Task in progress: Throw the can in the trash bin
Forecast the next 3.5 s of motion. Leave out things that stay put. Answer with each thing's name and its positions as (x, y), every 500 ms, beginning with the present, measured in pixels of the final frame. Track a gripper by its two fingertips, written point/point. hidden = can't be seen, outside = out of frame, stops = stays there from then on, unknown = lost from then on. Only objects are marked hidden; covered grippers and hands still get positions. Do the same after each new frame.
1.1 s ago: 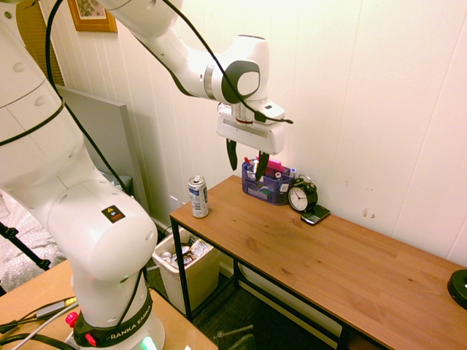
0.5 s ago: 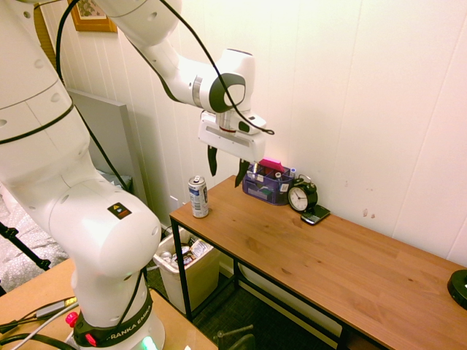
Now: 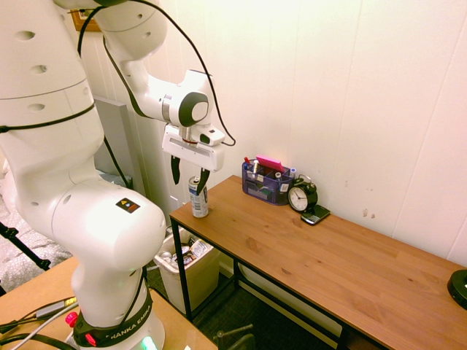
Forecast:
white and blue drink can: (198, 197) (198, 196) (198, 196) (189, 194) (179, 192) (154, 192) (160, 209) (165, 243)
gripper: (201, 190)/(181, 181) (200, 191)/(182, 183) (205, 193)/(188, 186) (204, 192)/(192, 187) (185, 190)/(176, 187) (157, 187)/(149, 184) (163, 185)/(156, 182) (169, 183)/(156, 178)

